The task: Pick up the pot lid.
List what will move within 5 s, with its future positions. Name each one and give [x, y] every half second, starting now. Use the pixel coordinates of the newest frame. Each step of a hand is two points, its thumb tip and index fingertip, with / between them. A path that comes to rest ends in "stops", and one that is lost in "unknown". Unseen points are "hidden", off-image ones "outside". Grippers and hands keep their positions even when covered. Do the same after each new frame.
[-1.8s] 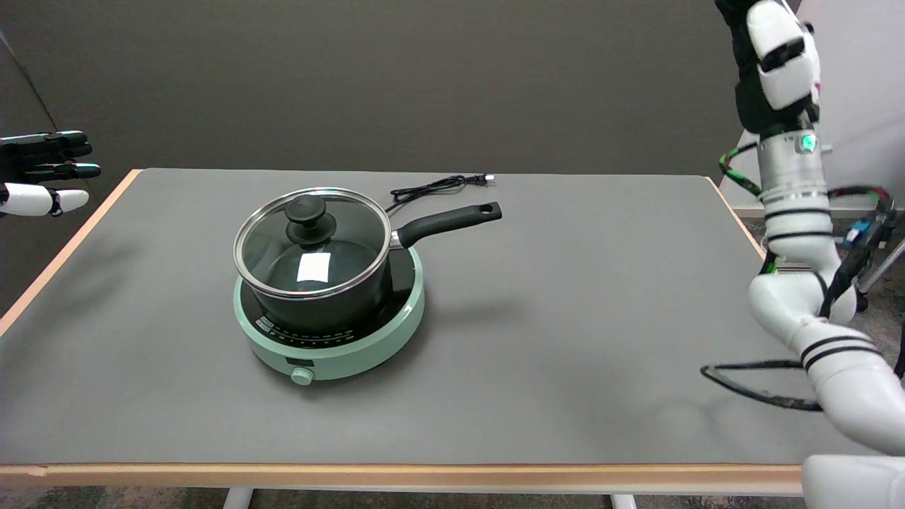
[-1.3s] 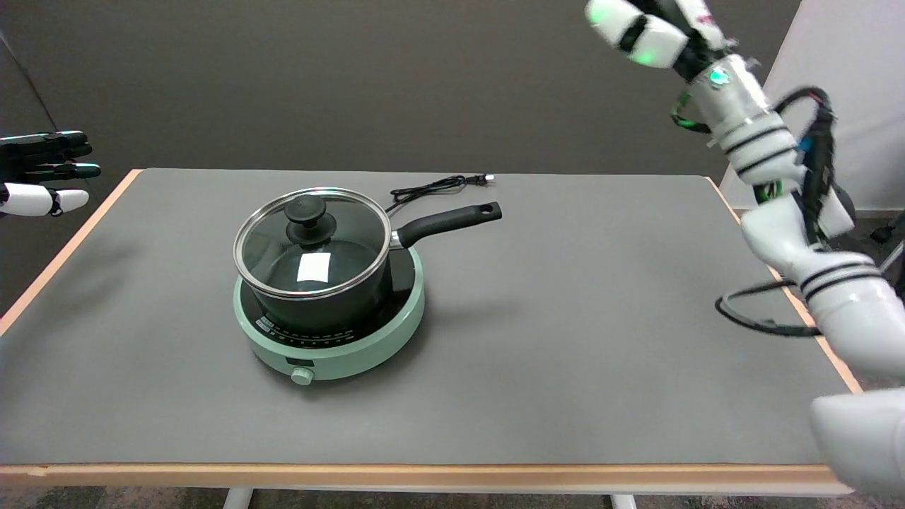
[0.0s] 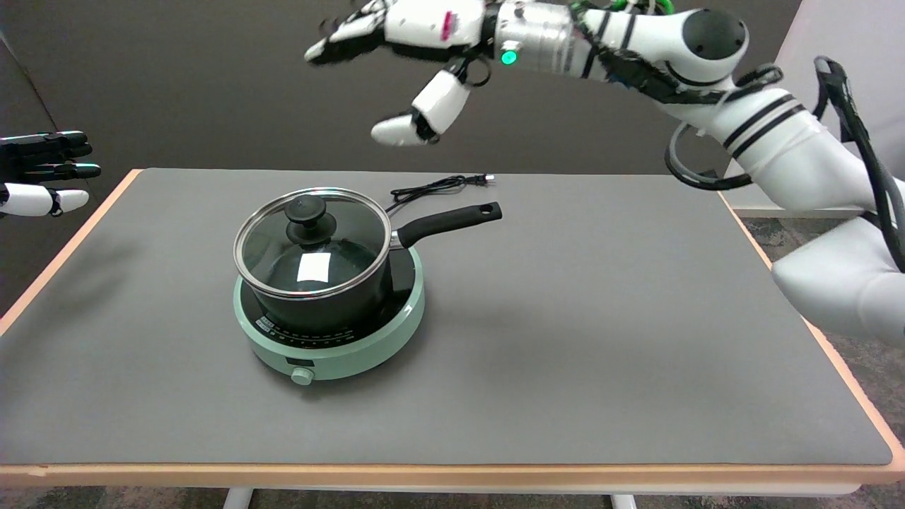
right robot hand: [373, 134]/[307, 57] [340, 169]/[271, 108] [311, 194]/[239, 146] [297, 212]/[233, 174] [294, 236]/[226, 201] [307, 226]/[256, 199] [321, 225]/[269, 202] [327, 233]/[270, 211] [331, 229]/[279, 206] [328, 226]/[279, 206] [323, 234]/[262, 212]

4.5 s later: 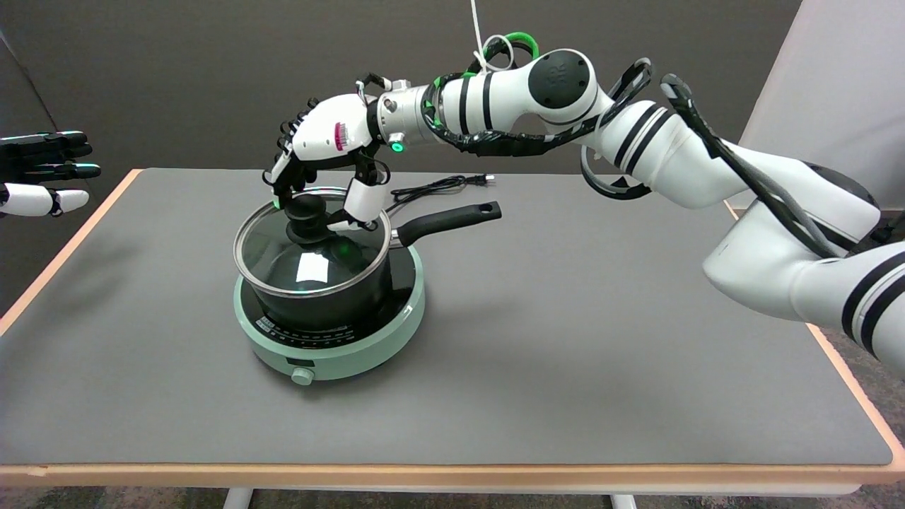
glass pot lid: [311, 239] [311, 239] [311, 239] [311, 239] [311, 239] [311, 239] [312, 239] [314, 238] [317, 232] [322, 226] [324, 205]
right robot hand: [328, 226]/[279, 206] [323, 234]/[262, 212] [320, 235]/[261, 215] [319, 233]/[266, 216] [317, 233]/[269, 217] [318, 232]/[271, 217] [315, 231]/[273, 217] [313, 232]/[278, 219] [309, 236]/[285, 216] [313, 235]/[288, 214] [320, 216]/[290, 195]

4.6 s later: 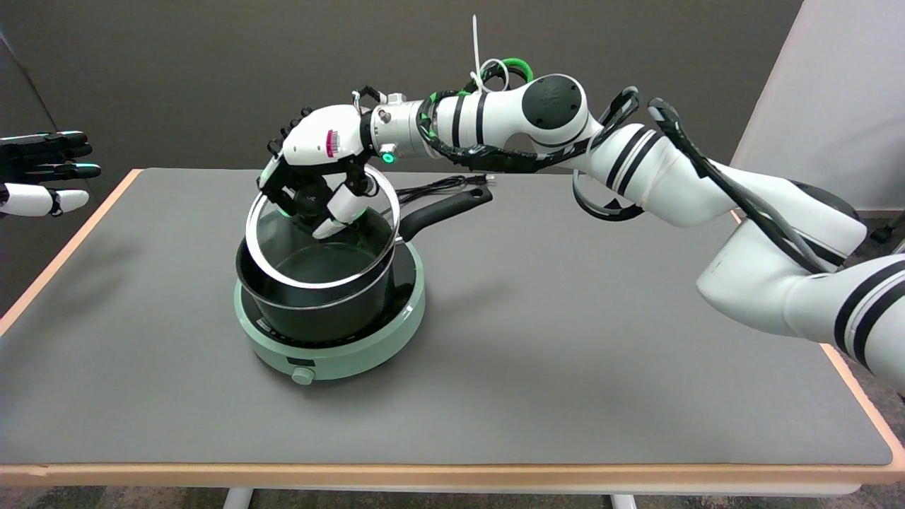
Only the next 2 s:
glass pot lid: [322, 225] [325, 200] [328, 176] [378, 129] [440, 77]
right robot hand: [314, 235]/[288, 213] [322, 211]/[290, 191] [329, 187]/[292, 168] [377, 141]/[346, 120] [435, 88]/[412, 65]

